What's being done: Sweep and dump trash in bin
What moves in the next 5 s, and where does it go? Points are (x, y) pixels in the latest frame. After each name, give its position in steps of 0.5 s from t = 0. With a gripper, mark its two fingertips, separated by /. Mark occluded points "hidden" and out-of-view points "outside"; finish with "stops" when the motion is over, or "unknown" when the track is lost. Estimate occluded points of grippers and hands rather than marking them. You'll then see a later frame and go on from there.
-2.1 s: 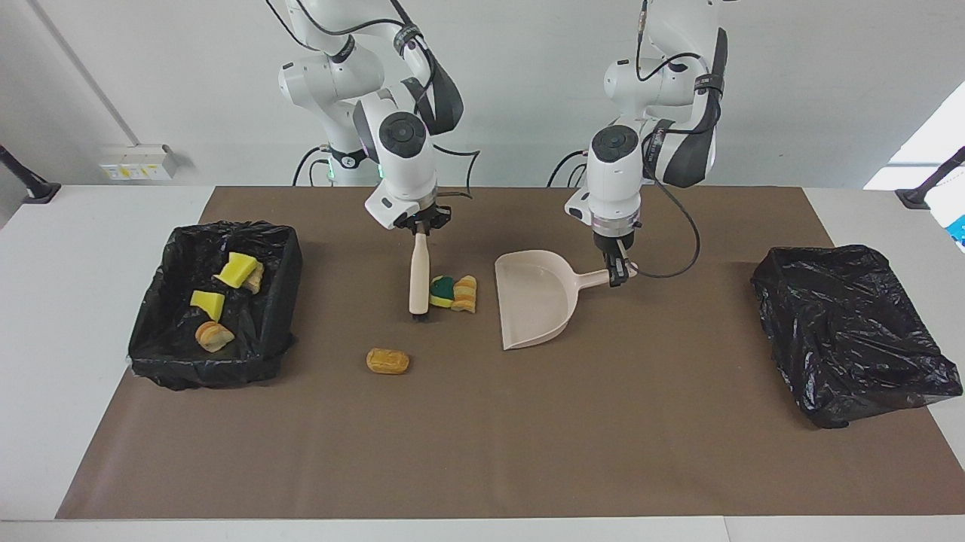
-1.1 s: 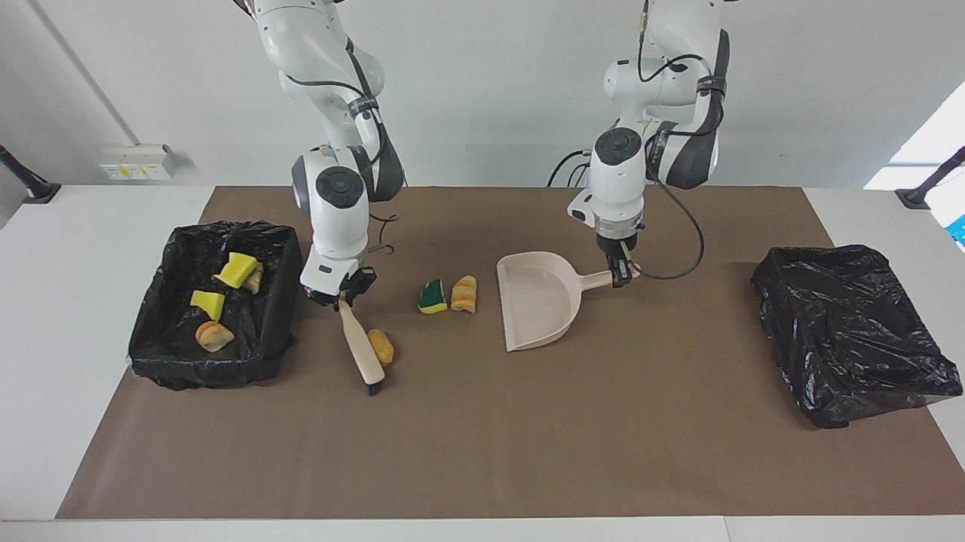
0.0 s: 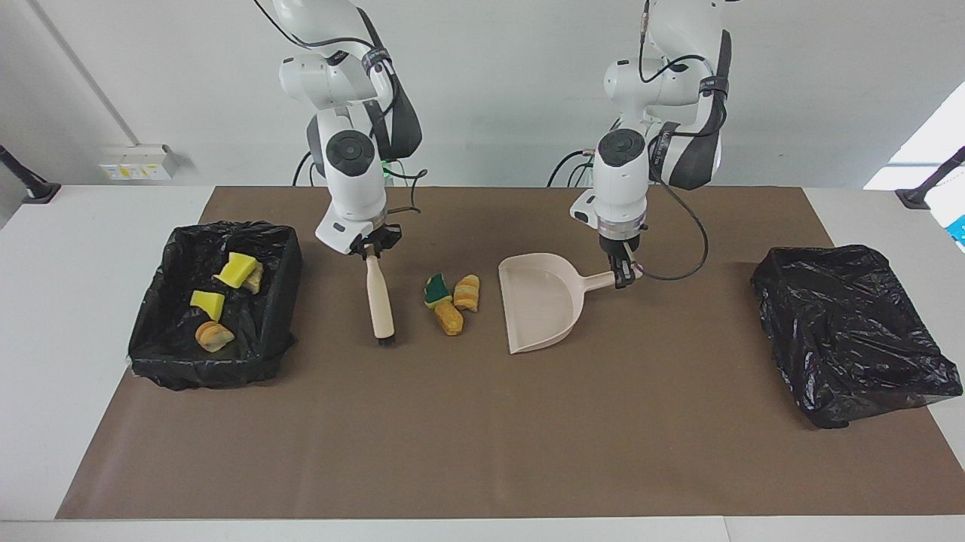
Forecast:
beige hand brush: (378, 297) (414, 282) (463, 289) (512, 283) (523, 266) (521, 250) (518, 227) (521, 212) (535, 220) (540, 213) (540, 206)
beige dustpan: (546, 300) (546, 300) (546, 300) (550, 301) (557, 304) (563, 305) (601, 300) (641, 291) (751, 239) (823, 228) (883, 240)
yellow and green sponge: (437, 291) (437, 291) (480, 295) (530, 289) (542, 279) (539, 289) (574, 284) (614, 273) (727, 226) (801, 217) (861, 229)
striped croissant piece: (467, 292) (467, 292) (501, 287) (547, 281) (559, 280) (561, 284) (599, 280) (639, 272) (749, 230) (823, 218) (883, 228)
golden bread roll: (448, 318) (448, 318) (481, 324) (550, 307) (569, 314) (570, 320) (608, 315) (648, 306) (757, 257) (834, 246) (901, 253)
robot's left gripper: (616, 275)/(620, 286) (616, 275)/(620, 286) (616, 275)/(620, 286) (618, 276)/(622, 287) (631, 280)/(635, 292) (634, 283)/(638, 295) (656, 288)/(661, 300) (735, 268)/(741, 280) (835, 229)/(841, 242) (914, 210)/(923, 222) outside
robot's right gripper: (363, 259)/(374, 257) (407, 244)/(418, 244) (458, 253)/(468, 253) (509, 247)/(520, 246) (510, 219)/(521, 218) (511, 211)/(522, 210) (499, 195)/(510, 194) (518, 177)/(528, 176) (527, 191)/(537, 191) (525, 192)/(549, 191) (507, 204)/(546, 203)

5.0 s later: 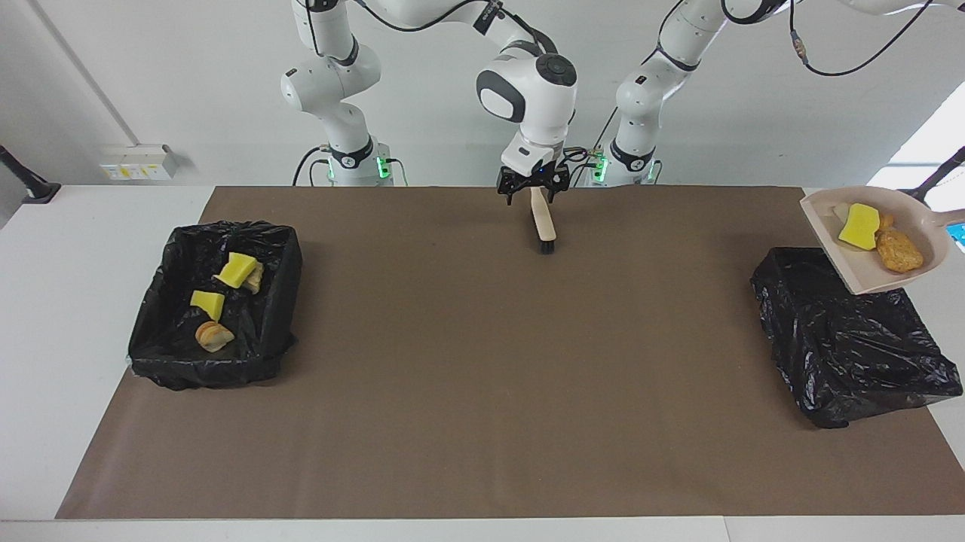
beige dustpan: (882, 238) (904, 267) (910, 287) (917, 300) (924, 309) (933, 308) (936, 299) (916, 302) (883, 304) (779, 308) (662, 316)
yellow and green sponge: (859, 227) (880, 256) (858, 290) (847, 303) (846, 304) (842, 303) (838, 301) (826, 305) hidden (820, 306) (820, 306)
striped croissant piece: (882, 227) (902, 248) (890, 269) (887, 284) (885, 293) (877, 305) (868, 311) (845, 317) hidden (831, 322) (831, 322)
golden bread roll: (899, 251) (925, 277) (902, 308) (856, 331) (843, 334) (843, 334) (843, 334) (845, 337) hidden (846, 339) (846, 339)
robot's left gripper: outside outside outside outside outside outside outside outside (937, 200)/(962, 204) (785, 220)/(805, 222) (647, 233)/(664, 233)
robot's right gripper: (510, 203)/(548, 202) (450, 220)/(494, 214) (365, 245)/(414, 238) (257, 248)/(311, 247) (207, 218)/(259, 221) stops

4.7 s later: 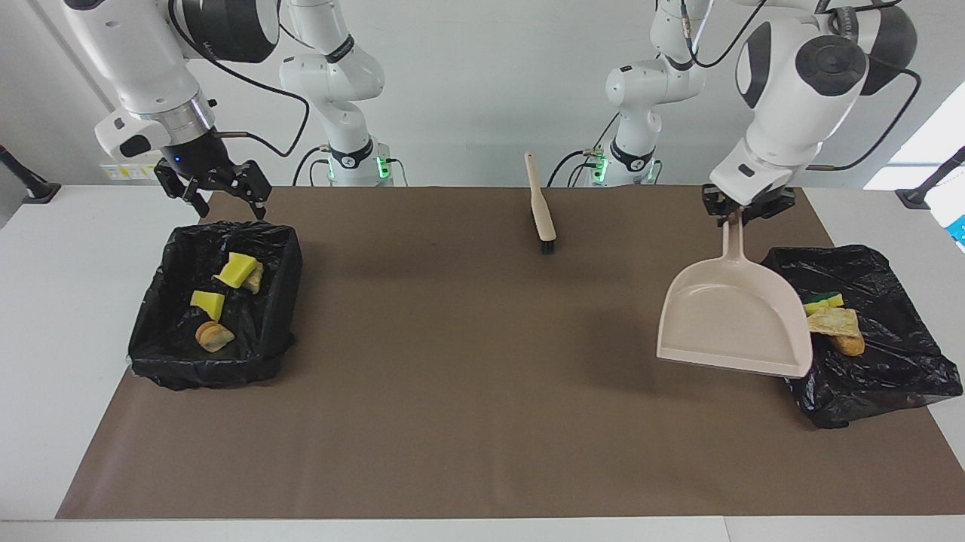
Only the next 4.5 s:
beige dustpan: (734, 310) (624, 319) (563, 329) (531, 341) stops
robot's left gripper: (728, 223)/(747, 224) (608, 241)/(624, 241) (540, 260)/(554, 260) (525, 274)/(539, 274) (526, 279)/(539, 279) (524, 278)/(557, 278) (565, 285)/(609, 283) (649, 264)/(698, 263) (709, 239)/(760, 238) (747, 191)/(801, 190)

